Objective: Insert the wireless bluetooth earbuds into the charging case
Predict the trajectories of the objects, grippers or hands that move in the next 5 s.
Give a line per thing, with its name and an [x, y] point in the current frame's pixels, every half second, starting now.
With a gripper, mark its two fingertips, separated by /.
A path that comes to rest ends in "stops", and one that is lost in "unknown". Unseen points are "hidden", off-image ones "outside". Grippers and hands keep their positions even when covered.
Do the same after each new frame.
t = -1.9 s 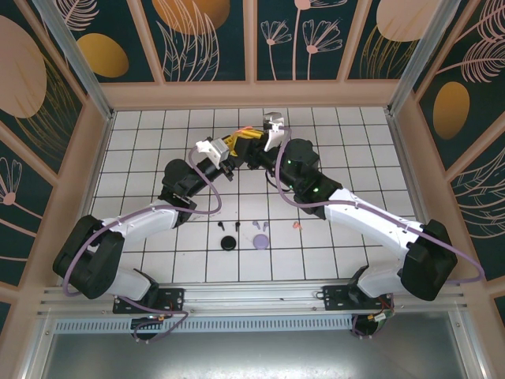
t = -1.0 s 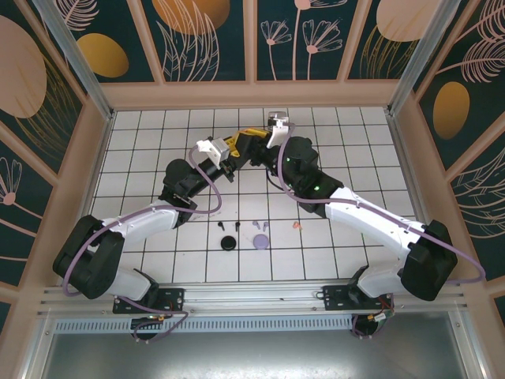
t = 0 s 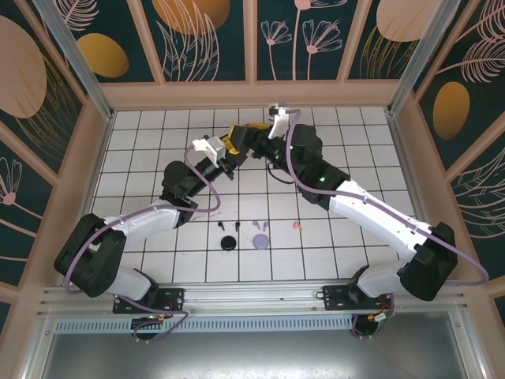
pink charging case: [243, 133] [245, 135] [248, 138] [250, 138] [250, 138] [249, 140] [244, 145] [239, 146] stops
pink earbud: hidden hidden [245, 143] [246, 144] [246, 143] [244, 146] [240, 150] [235, 152] stops
robot's left gripper: [244, 137]/[249, 141] [248, 139]/[252, 144] [249, 141]/[253, 146] [251, 140]/[254, 146] [251, 141]/[255, 146] [251, 141]/[254, 146] [244, 147]/[248, 152] [239, 149]/[243, 154] stops
robot's right gripper: [233, 126]/[250, 125] [251, 131]/[256, 132] [260, 140]/[260, 140] [253, 148]/[253, 148] [249, 147]/[249, 147] [261, 144]/[261, 144] [292, 176]/[306, 180] [293, 211]/[310, 215] [287, 217]/[303, 221] stops

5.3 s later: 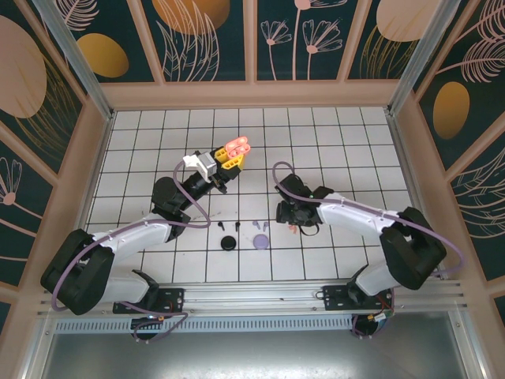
robot's right gripper: [283, 216]/[299, 217] [286, 223]/[300, 222] [287, 224]/[299, 223] [287, 225]/[297, 225] stops

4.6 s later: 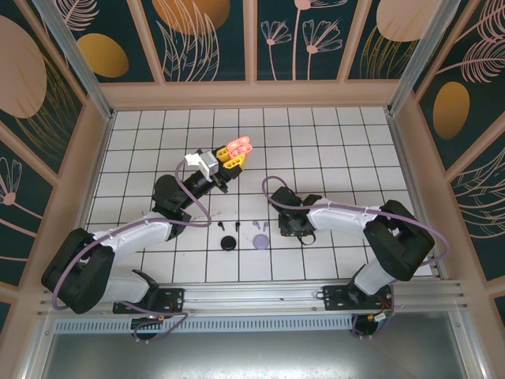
pink charging case: [240, 147] [240, 147] [240, 147] [242, 145] [249, 143] [251, 142] stops
pink earbud: [236, 152] [236, 152] [236, 152] [238, 150] [245, 148] [247, 147] stops
robot's left gripper: [240, 149]/[244, 155] [240, 149]/[244, 155] [240, 149]/[244, 155] [242, 147]/[246, 153] [249, 144]/[252, 150] [254, 144]/[257, 150] stops
robot's right gripper: [288, 228]/[297, 228] [288, 228]/[296, 228] [290, 228]/[295, 228] [282, 190]/[287, 190] [279, 132]/[285, 132] [272, 121]/[279, 120] [262, 130]/[268, 128] [260, 132]/[265, 130] [259, 134]/[264, 132] [257, 136]/[262, 134] [256, 138]/[262, 136]

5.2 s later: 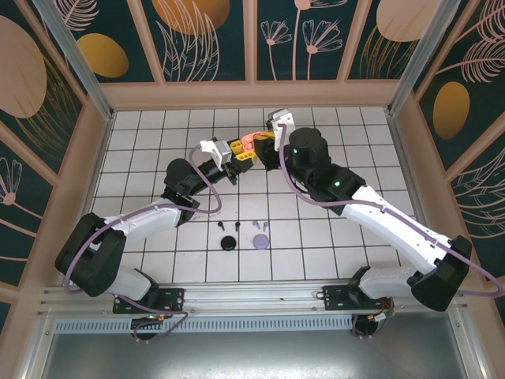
robot's right gripper: [256, 139]/[263, 136] [257, 140]/[264, 136] [257, 141]/[267, 137] [258, 143]/[269, 139] [260, 144]/[274, 139] [261, 144]/[277, 138] [258, 146]/[275, 140] [263, 131]/[280, 126] [282, 121]/[287, 120] [281, 126]/[282, 126] [273, 132]/[274, 132]

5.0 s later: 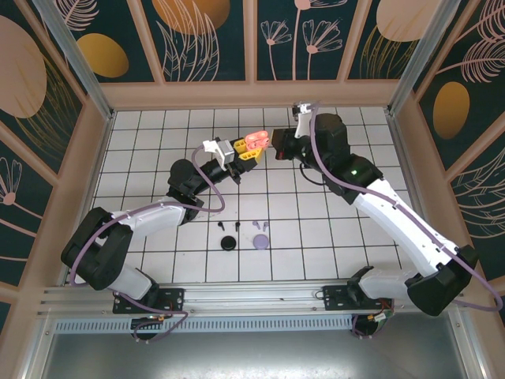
pink charging case: [256, 141] [257, 141] [259, 143] [263, 148] [266, 153] [269, 163] [272, 173] [268, 176] [262, 175] stops
robot's left gripper: [258, 143]/[261, 148] [257, 143]/[261, 148] [259, 145]/[262, 150] [261, 149]/[264, 155] [266, 152]/[268, 158] [275, 155]/[278, 157] [272, 174]/[275, 173] [269, 176]/[273, 175] [254, 175]/[263, 174] [243, 168]/[254, 168] [215, 139]/[236, 140]
robot's right gripper: [273, 132]/[274, 132] [270, 135]/[270, 135] [271, 118]/[271, 118] [256, 124]/[257, 124] [280, 145]/[280, 145] [304, 164]/[309, 166] [303, 169]/[314, 173] [302, 168]/[318, 174] [300, 167]/[320, 175] [300, 167]/[320, 175] [275, 198]/[295, 202]

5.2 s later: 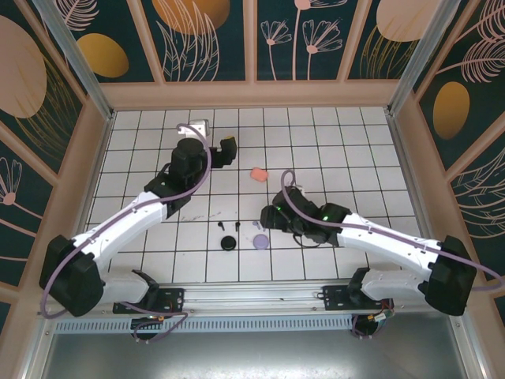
round purple charging case: [261, 242] [261, 242] hidden hidden hidden hidden hidden hidden [265, 148] [260, 148] hidden
robot's left gripper: [200, 139]/[229, 138] [179, 145]/[208, 137] [179, 148]/[207, 141] [179, 148]/[208, 141] [182, 148]/[210, 142] [192, 148]/[219, 145] [216, 151]/[234, 155] [237, 158]/[247, 162] [250, 157]/[258, 159] [255, 153]/[262, 155] [255, 149]/[260, 151]
robot's right gripper: [267, 216]/[288, 218] [257, 237]/[279, 239] [251, 238]/[271, 239] [253, 239]/[270, 240] [255, 241]/[268, 241] [253, 228]/[267, 230] [280, 160]/[290, 167] [268, 145]/[276, 154] [261, 141]/[268, 151] [255, 144]/[263, 153] [254, 143]/[262, 153]

